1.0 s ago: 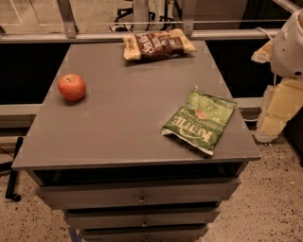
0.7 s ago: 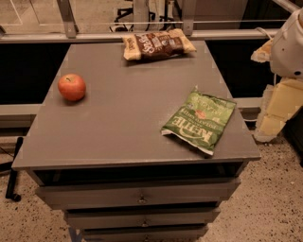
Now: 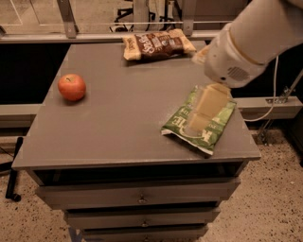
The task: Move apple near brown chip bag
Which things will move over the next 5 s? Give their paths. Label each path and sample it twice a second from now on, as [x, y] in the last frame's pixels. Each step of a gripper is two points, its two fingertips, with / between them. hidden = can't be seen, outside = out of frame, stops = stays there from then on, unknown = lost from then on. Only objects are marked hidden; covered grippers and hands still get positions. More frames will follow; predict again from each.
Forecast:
robot gripper: [191, 131]/[195, 59] [158, 127]/[166, 56] [151, 128]/[161, 58] [123, 118]/[140, 53] [98, 108]/[120, 49] [83, 107]/[107, 53] [68, 106]/[95, 58] [61, 107]/[87, 61] [55, 107]/[80, 62] [54, 103]/[74, 71] [58, 98]/[71, 77]

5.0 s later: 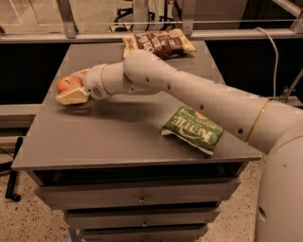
red apple: [71, 88] [85, 80] [100, 73] [116, 67] [148, 56] [172, 49] [178, 48] [180, 49] [179, 51] [178, 54] [178, 56]
robot gripper: [58, 98]/[71, 77] [74, 89]/[86, 68] [89, 82]/[100, 61] [106, 76]/[116, 55] [137, 64]/[146, 45] [162, 55]/[169, 38] [168, 53]/[175, 38] [169, 53]/[177, 38] [168, 55]/[176, 41] [165, 60]/[181, 42] [163, 66]/[195, 41]

